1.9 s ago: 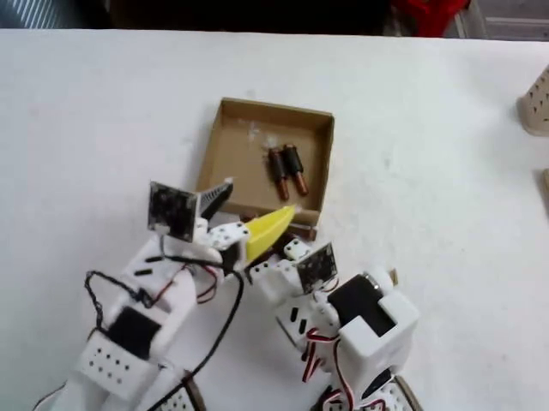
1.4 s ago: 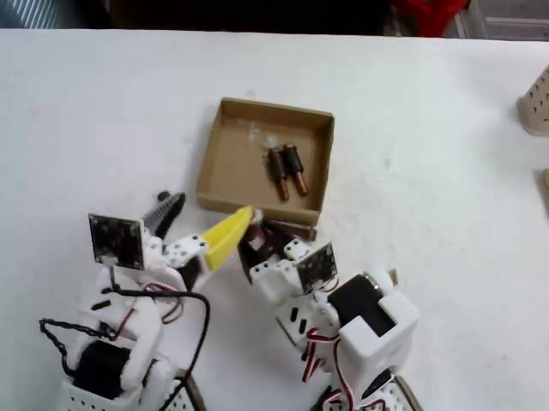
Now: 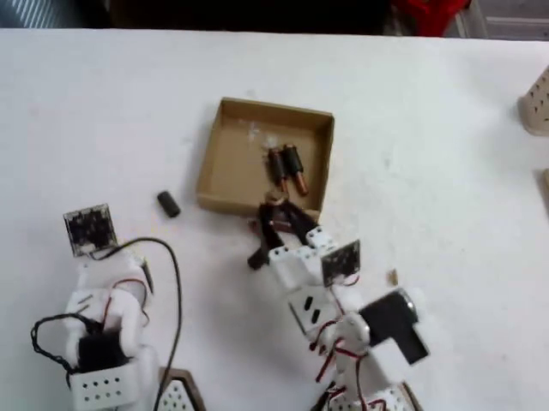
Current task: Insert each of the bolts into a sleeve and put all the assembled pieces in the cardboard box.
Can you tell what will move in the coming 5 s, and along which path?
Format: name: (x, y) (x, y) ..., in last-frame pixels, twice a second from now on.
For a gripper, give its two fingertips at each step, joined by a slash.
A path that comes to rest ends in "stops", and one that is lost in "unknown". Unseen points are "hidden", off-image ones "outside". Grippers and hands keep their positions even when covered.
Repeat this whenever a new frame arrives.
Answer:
copper-coloured bolt: (274, 202) (288, 185) (301, 168) (314, 152) (312, 156) (311, 161) (309, 165) (309, 165) hidden (309, 165) (309, 165)
black sleeve: (274, 204) hidden hidden hidden hidden hidden (306, 156) hidden hidden (306, 156) (306, 156)
left gripper: (112, 255)/(137, 255) (117, 258)/(139, 258) (122, 261)/(140, 261) (127, 264)/(142, 264) stops
right gripper: (264, 206)/(284, 203) (278, 186)/(297, 183) (292, 166)/(310, 163) (306, 146)/(323, 143) (304, 149)/(321, 147) (302, 153)/(320, 150) (299, 157)/(319, 154) (297, 164)/(317, 161) (277, 224)/(297, 218) (257, 254)/(276, 244) (250, 261)/(269, 248)

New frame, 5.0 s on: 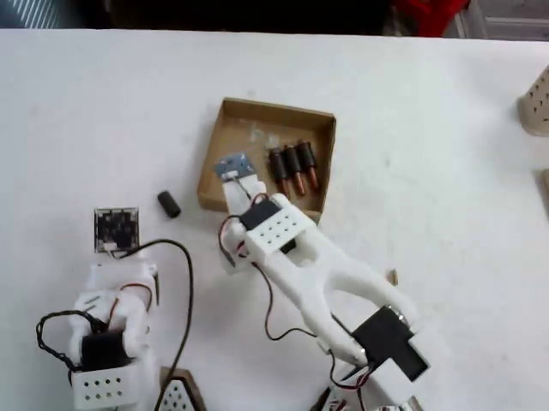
black sleeve: hidden hidden (262, 253) hidden hidden hidden hidden hidden hidden (314, 237) (354, 257)
right gripper: (250, 261)/(269, 248) (256, 259)/(274, 247) (257, 258)/(275, 247) (256, 259)/(274, 248) (254, 260)/(270, 249) (254, 259)/(269, 249) (253, 260)/(268, 250) (264, 256)/(280, 246) (285, 248)/(301, 240) (305, 240)/(323, 234) (345, 257)/(362, 255)

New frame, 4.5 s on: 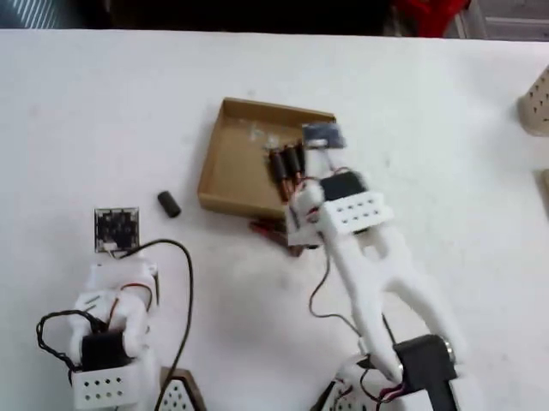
copper-coloured bolt: (277, 239) (277, 239) (277, 239) (277, 239) (277, 239) (277, 239) (267, 250) (259, 258) stops
black sleeve: (314, 237) (354, 257) (394, 276) (422, 291) stops
left gripper: (127, 264)/(142, 264) (134, 258)/(148, 259) (140, 252)/(154, 254) (177, 237)/(190, 242) (231, 235)/(243, 245) (257, 235)/(269, 247) (255, 244)/(268, 256) (249, 244)/(257, 259) (244, 244)/(246, 265) (249, 252)/(246, 275) (258, 254)/(255, 272)
right gripper: (305, 240)/(323, 234) (345, 257)/(362, 255) (385, 273)/(402, 276) (413, 287)/(431, 293) stops

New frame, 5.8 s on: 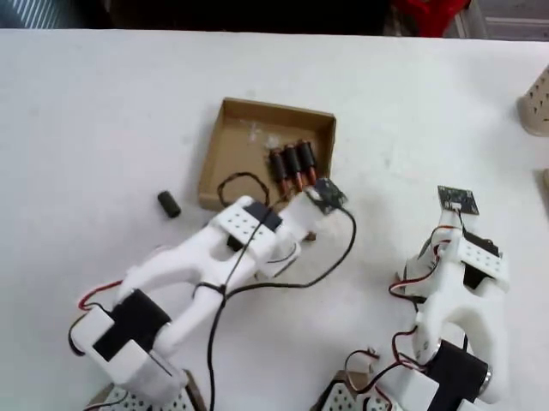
copper-coloured bolt: hidden (214, 247) (196, 248) (177, 254) (166, 258) (166, 258) (165, 258) (166, 257) (164, 249) (159, 240) (159, 240)
black sleeve: (422, 292) (422, 292) (422, 292) (422, 292) (422, 292) (422, 292) (422, 292) (422, 292) (415, 288) (403, 282) (307, 215)
left gripper: (252, 255)/(262, 264) (211, 237)/(223, 241) (191, 237)/(204, 241) (171, 242)/(193, 244) (160, 245)/(187, 246) (159, 245)/(186, 244) (158, 244)/(184, 243) (160, 242)/(182, 242) (158, 235)/(173, 235) (152, 226)/(166, 225) (152, 226)/(166, 225)
right gripper: (413, 288)/(431, 294) (413, 288)/(431, 294) (413, 288)/(431, 294) (413, 288)/(431, 294) (413, 288)/(431, 294) (413, 288)/(431, 294) (413, 288)/(431, 294) (413, 288)/(431, 294) (406, 284)/(423, 289) (379, 262)/(396, 263) (325, 230)/(342, 227)

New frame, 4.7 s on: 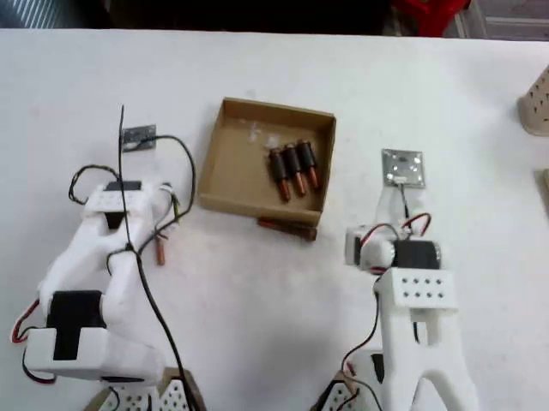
copper-coloured bolt: (159, 240) (159, 240) (159, 240) (159, 240) (159, 240) (159, 240) hidden hidden hidden hidden (269, 182)
black sleeve: hidden (307, 215) (281, 195) (270, 191) (268, 200) (267, 206) (268, 205) (269, 205) hidden hidden hidden
left gripper: (152, 226)/(166, 225) (152, 226)/(166, 225) (152, 226)/(166, 225) (152, 226)/(166, 225) (152, 226)/(166, 225) (148, 219)/(163, 218) (139, 202)/(154, 199) (130, 184)/(146, 181) (178, 185)/(193, 183) (225, 185)/(241, 185) (262, 185)/(279, 186)
right gripper: (364, 245)/(381, 245) (299, 220)/(317, 216) (272, 200)/(290, 196) (260, 196)/(279, 192) (258, 205)/(277, 200) (258, 210)/(277, 205) stops

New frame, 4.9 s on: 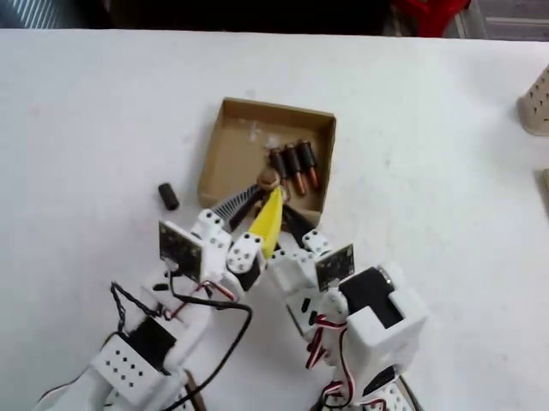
copper-coloured bolt: (269, 182) (269, 178) (269, 174) (268, 172) (272, 174) (269, 183) (266, 193) (265, 201) (272, 205) stops
left gripper: (262, 186)/(279, 187) (262, 181)/(278, 182) (262, 177)/(278, 177) (262, 175)/(277, 175) (267, 177)/(280, 178) (264, 186)/(277, 187) (260, 194)/(274, 196) (257, 201)/(277, 206) (254, 201)/(297, 218) (250, 199)/(295, 218) (244, 185)/(268, 196)

